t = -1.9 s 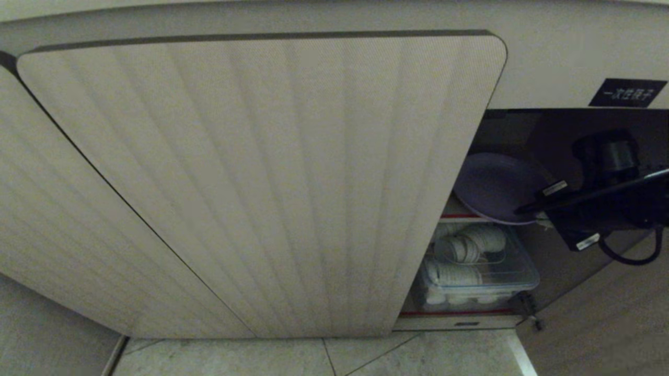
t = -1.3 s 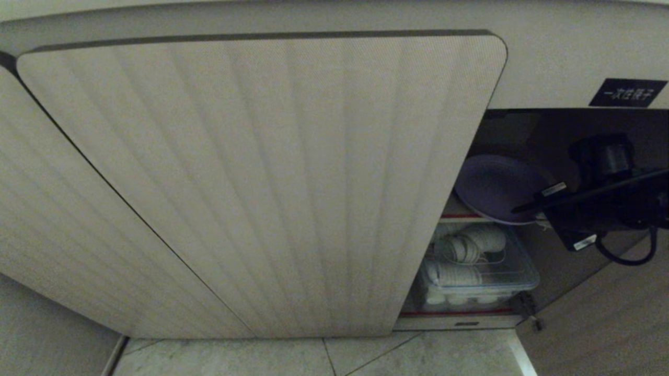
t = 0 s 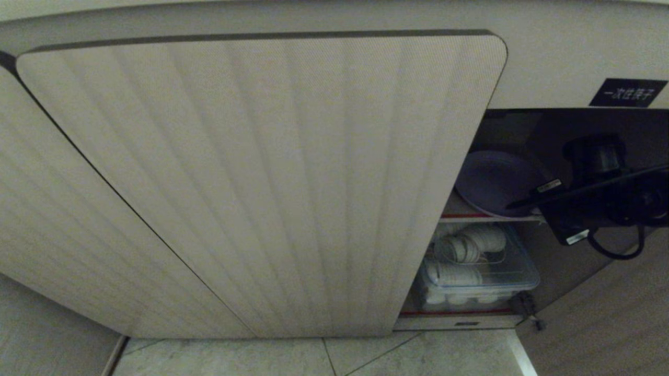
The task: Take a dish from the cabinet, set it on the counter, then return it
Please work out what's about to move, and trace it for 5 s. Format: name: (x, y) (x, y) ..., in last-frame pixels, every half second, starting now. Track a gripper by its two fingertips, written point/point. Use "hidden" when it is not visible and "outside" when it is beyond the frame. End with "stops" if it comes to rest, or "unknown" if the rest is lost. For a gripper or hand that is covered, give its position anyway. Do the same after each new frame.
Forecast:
robot's right gripper: (534, 214)/(536, 216) (532, 211)/(534, 213) (531, 209)/(532, 212) (530, 206)/(531, 209) (528, 205)/(529, 207) (527, 204)/(529, 207) (522, 195)/(536, 216) (520, 190)/(541, 223) (519, 188)/(547, 225) (518, 188)/(550, 225) (518, 194)/(554, 229)

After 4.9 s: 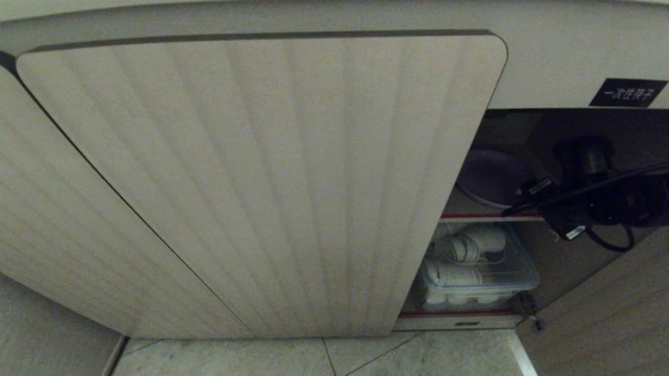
robot's right gripper: (518, 193)/(553, 229) (517, 196)/(556, 229) (517, 201)/(560, 231) (518, 204)/(564, 231) (518, 205)/(567, 228) (519, 202)/(570, 220) (519, 202)/(572, 214) (527, 203)/(570, 211) (551, 204)/(553, 204) (558, 213)/(560, 213) (569, 229)/(572, 230)

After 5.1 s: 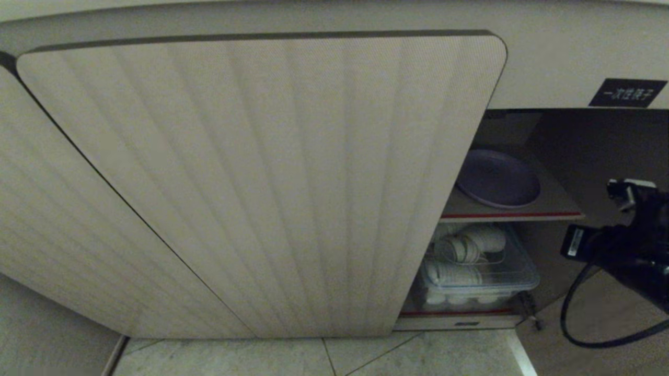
robot's right gripper: (572, 231)/(574, 231) (597, 249)/(600, 249) (637, 285)/(640, 285) (665, 319)/(668, 320) outside outside outside outside outside outside outside

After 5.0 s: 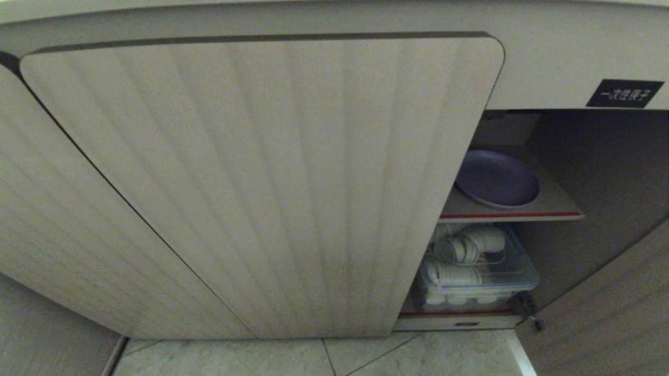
purple plate: (498, 178) (498, 178) (496, 177) (493, 174) (476, 151) (463, 131) (456, 119) (454, 116) (454, 116) (453, 117) (424, 117)
beige ribbed cabinet door: (619, 322) (619, 322) (618, 320) (617, 316) (612, 280) (605, 241) (598, 214) (596, 207) (596, 207) (595, 207) (580, 189)

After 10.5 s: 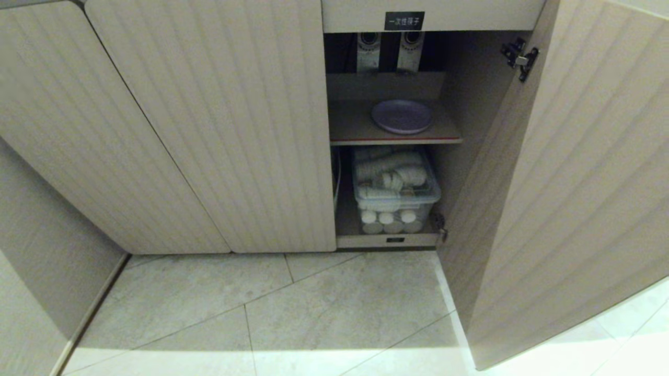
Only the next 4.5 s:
beige ribbed cabinet door: (563, 174) (562, 173) (561, 172) (560, 170) (559, 169) (558, 167) (556, 164) (553, 161) (548, 156) (536, 150)
robot's right gripper: outside outside outside outside outside outside (646, 217)/(647, 218) (618, 204)/(619, 205) (580, 194)/(582, 195) (544, 191)/(545, 192)

